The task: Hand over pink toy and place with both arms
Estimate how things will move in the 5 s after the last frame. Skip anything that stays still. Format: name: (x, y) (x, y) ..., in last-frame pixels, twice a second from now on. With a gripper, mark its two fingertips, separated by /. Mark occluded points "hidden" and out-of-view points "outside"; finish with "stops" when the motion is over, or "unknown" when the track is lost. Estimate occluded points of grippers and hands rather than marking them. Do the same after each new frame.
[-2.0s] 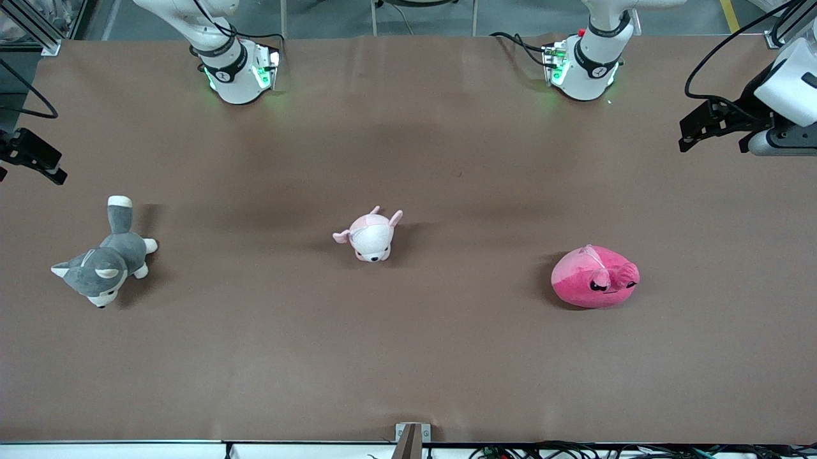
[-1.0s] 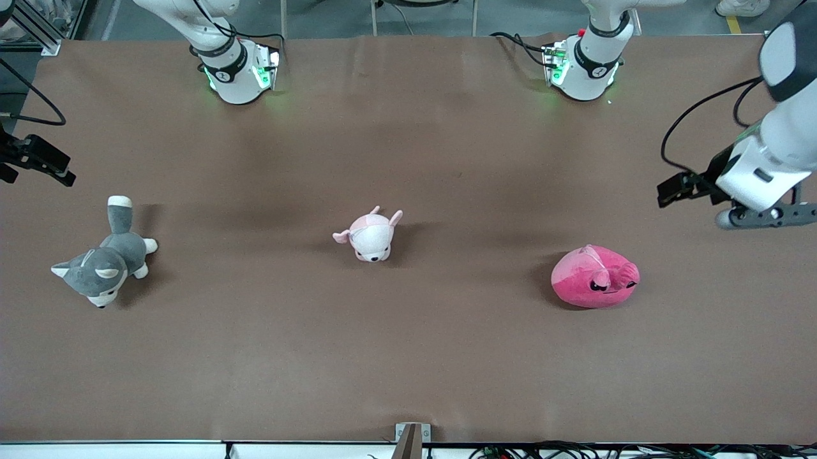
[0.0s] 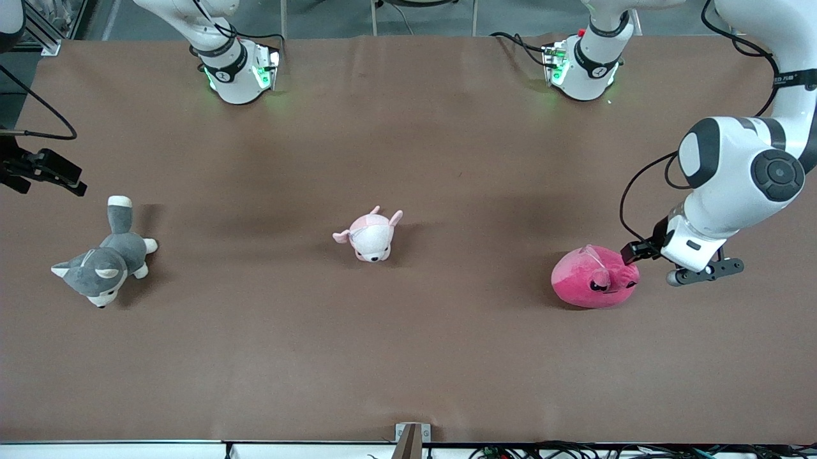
round bright pink plush toy: (595, 277) (595, 277) (594, 277) (592, 277) (582, 271) (540, 237) (467, 210) (386, 214) (372, 200) (350, 196) (344, 196)
robot's left gripper: (626, 262)/(652, 256) (622, 270)/(645, 264) (621, 276)/(640, 272) (625, 279)/(628, 278) (599, 267)/(602, 266) (558, 231)/(561, 231) (489, 199)/(492, 199) (406, 194)/(409, 194) (373, 184)/(376, 183) (349, 180)/(352, 179) (345, 178)/(348, 177)
robot's right gripper: (30, 189)/(81, 191) (40, 184)/(91, 186) (75, 184)/(118, 183) (120, 175)/(153, 175) (170, 165)/(197, 164) (197, 159)/(219, 159) (201, 157)/(224, 157) (225, 151)/(248, 150) (254, 164)/(279, 162) (278, 174)/(303, 172) (287, 177)/(313, 177)

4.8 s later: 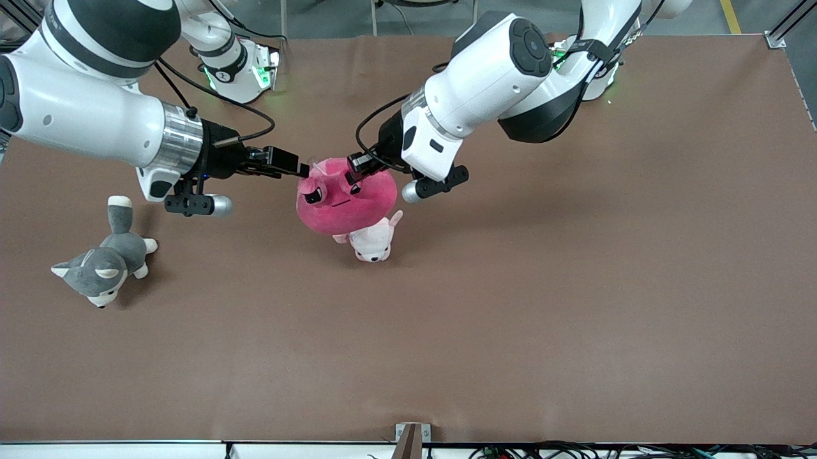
round bright pink plush toy: (346, 196) (342, 195) (341, 191) (343, 192) (309, 205) (276, 218) (248, 235) (228, 248) (223, 252) (231, 255) (233, 258)
robot's left gripper: (348, 180)/(352, 179) (345, 178)/(348, 177) (342, 175)/(345, 174) (342, 175)/(345, 174) (338, 179)/(353, 174) (346, 193)/(376, 185) (454, 230)/(495, 216) (588, 247)/(636, 235) (661, 214)/(717, 203) (681, 177)/(734, 170) (662, 146)/(716, 143)
robot's right gripper: (282, 173)/(308, 172) (289, 184)/(315, 183) (300, 185)/(323, 184) (307, 188)/(311, 188) (306, 187)/(310, 187) (271, 198)/(274, 198) (196, 230)/(199, 231) (188, 247)/(190, 247) (199, 249)/(202, 250) (204, 253)/(206, 254) (206, 257)/(208, 257)

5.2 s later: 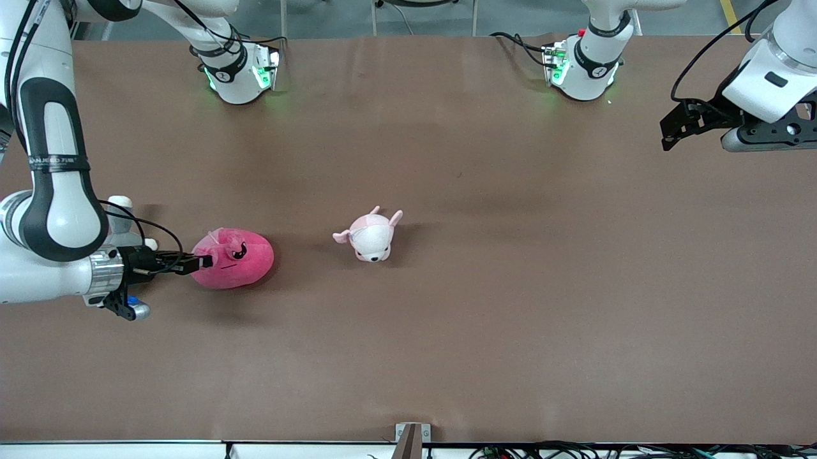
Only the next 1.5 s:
robot's right gripper: (204, 257)/(210, 259) (149, 261)/(177, 266) (72, 250)/(112, 254) (0, 206)/(53, 212)

